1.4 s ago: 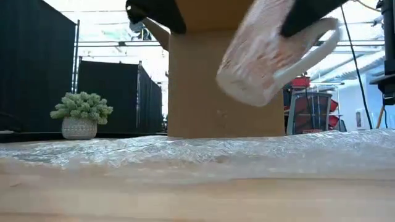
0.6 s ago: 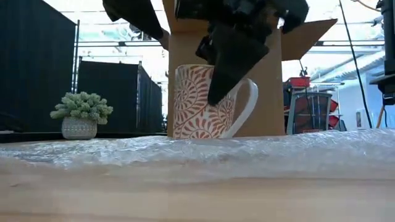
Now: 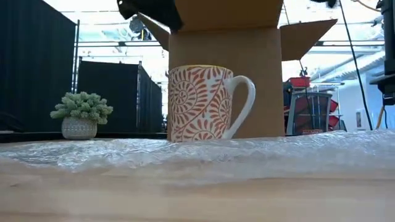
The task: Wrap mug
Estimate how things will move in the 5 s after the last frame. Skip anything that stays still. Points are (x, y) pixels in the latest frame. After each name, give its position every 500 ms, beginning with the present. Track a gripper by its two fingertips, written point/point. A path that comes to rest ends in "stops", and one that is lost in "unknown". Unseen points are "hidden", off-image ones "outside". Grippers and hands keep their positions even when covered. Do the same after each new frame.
orange patterned white mug: (206, 106) (206, 106) (206, 106) (206, 106) (206, 106) (206, 106) (214, 108) stops
bubble wrap sheet: (216, 154) (217, 155) (218, 156) (219, 157) (225, 136) (231, 144) (259, 123) (239, 126) (256, 150) (241, 161) (225, 173)
left gripper: (180, 29)/(173, 28) (192, 40)/(185, 40) (203, 52)/(197, 51) (215, 63)/(209, 62) (215, 63)/(209, 62) (215, 63)/(209, 62) (218, 67)/(211, 65) stops

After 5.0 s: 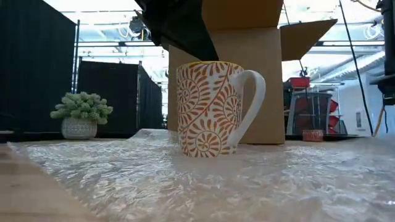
orange patterned white mug: (214, 108) (214, 108) (214, 108) (214, 108) (214, 108) (214, 108) (214, 108) (214, 108) (211, 109) (206, 109) (207, 110)
bubble wrap sheet: (225, 173) (207, 143) (190, 113) (170, 101) (155, 111) (154, 113) (154, 113) (153, 113) (145, 108) (139, 103) (156, 109)
left gripper: (218, 67)/(211, 65) (211, 56)/(205, 56) (205, 46)/(198, 46) (201, 40)/(194, 40) outside (190, 67)/(182, 66) (194, 67)/(186, 66) (191, 64)/(183, 63) (169, 48)/(164, 47) (135, 39)/(128, 38) (169, 54)/(152, 55)
right gripper: outside outside outside (209, 31)/(213, 36) (192, 57)/(198, 61) (215, 45)/(220, 47) (253, 21)/(257, 18) (220, 49)/(220, 43) (234, 78)/(218, 65) (228, 88)/(212, 70) (219, 94)/(208, 74)

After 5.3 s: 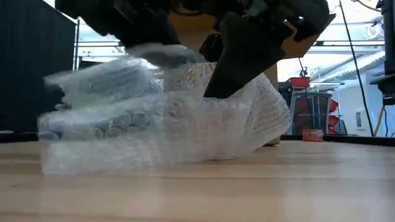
left gripper: (190, 63)/(167, 65) (187, 62)/(171, 66) (187, 61)/(173, 67) stops
right gripper: (213, 98)/(206, 77) (233, 61)/(235, 54) (238, 44)/(248, 42) (232, 39)/(251, 38) (226, 35)/(253, 34) (224, 47)/(251, 47) (222, 65)/(242, 66) (234, 61)/(245, 60) (242, 52)/(248, 51) (227, 57)/(236, 57) (227, 60)/(239, 61)

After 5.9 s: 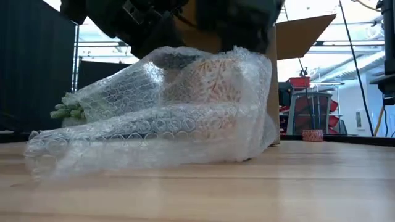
right gripper: (226, 67)/(244, 68) (220, 53)/(249, 52) (214, 48)/(249, 45) (210, 68)/(238, 67) (219, 55)/(251, 52) (206, 62)/(241, 63) (210, 62)/(242, 62) (226, 42)/(258, 46) (231, 59)/(257, 61) (226, 71)/(249, 71) (250, 58)/(274, 55)

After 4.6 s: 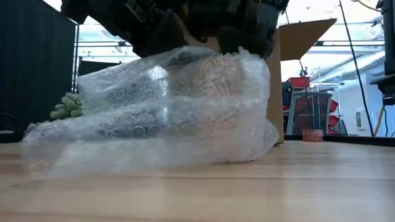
left gripper: (197, 59)/(180, 66) (195, 58)/(177, 66) (193, 58)/(177, 65) (187, 60)/(173, 64) (168, 56)/(164, 56) (119, 84)/(127, 76) (94, 114)/(102, 104) (92, 115)/(100, 107) (90, 116)/(98, 110) (82, 124)/(91, 117) (83, 118)/(93, 112)
right gripper: (225, 72)/(248, 72) (256, 54)/(281, 51) (273, 60)/(288, 56) (268, 71)/(274, 67) (264, 76)/(268, 72) (266, 80)/(269, 75) (266, 81)/(269, 76) (263, 80)/(266, 75) stops

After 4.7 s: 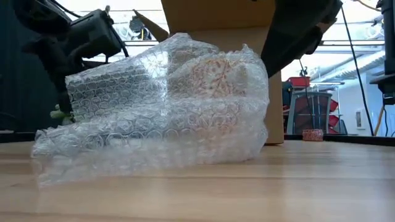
orange patterned white mug: (213, 109) (213, 109) (213, 109) (211, 109) (210, 109) (207, 109) (203, 109) (200, 109) stops
bubble wrap sheet: (159, 109) (159, 109) (159, 109) (157, 110) (155, 108) (154, 106) (152, 104) (154, 108) (156, 111) (157, 110) (159, 111)
left gripper: (79, 125)/(90, 119) (86, 113)/(96, 108) (89, 119)/(98, 113) (84, 123)/(92, 118) (87, 104)/(94, 102) (117, 72)/(120, 71) (162, 40)/(159, 40) (202, 34)/(196, 33) (209, 52)/(202, 51) stops
right gripper: (262, 80)/(265, 75) (261, 78)/(264, 73) (259, 77)/(262, 72) (256, 74)/(260, 70) (253, 71)/(257, 66) (249, 68)/(254, 66) (242, 66)/(250, 68) (236, 65)/(246, 69) (235, 64)/(246, 68) outside (226, 57)/(248, 54)

